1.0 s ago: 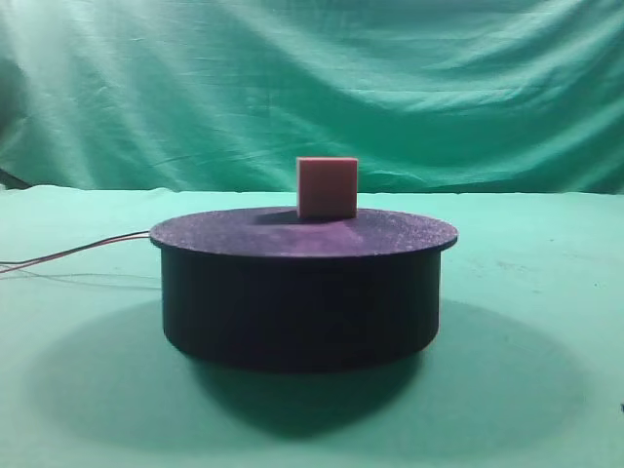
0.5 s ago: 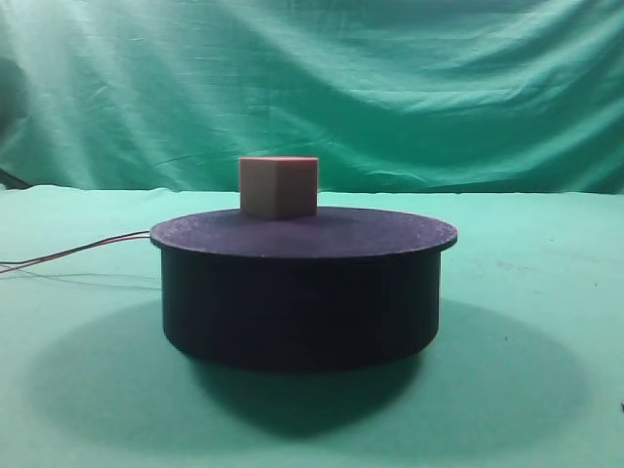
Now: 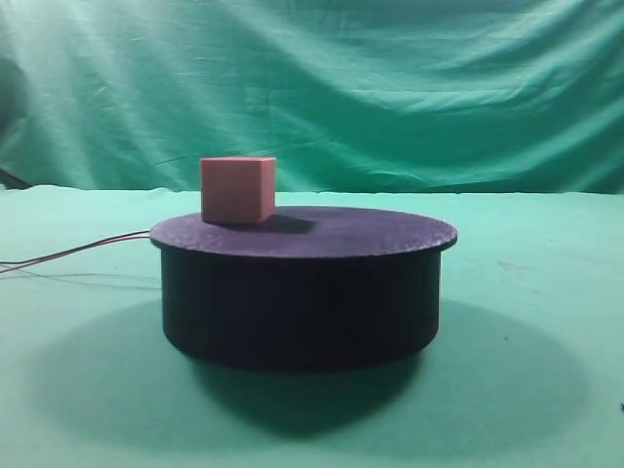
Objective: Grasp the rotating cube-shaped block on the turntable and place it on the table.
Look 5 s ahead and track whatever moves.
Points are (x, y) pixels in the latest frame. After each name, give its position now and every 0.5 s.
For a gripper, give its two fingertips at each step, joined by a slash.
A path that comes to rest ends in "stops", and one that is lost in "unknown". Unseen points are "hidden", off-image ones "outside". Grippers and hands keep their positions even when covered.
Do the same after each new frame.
red cube block: (238, 190) (227, 194) (246, 200) (301, 202) (355, 201) (382, 196) (401, 104) (470, 142) (571, 281) (596, 315) (596, 315)
black robot gripper: outside outside outside outside (456, 109)/(597, 132) (349, 152)/(484, 176) (366, 108)/(448, 120) (435, 144)/(500, 150) (518, 248)/(600, 253) outside outside

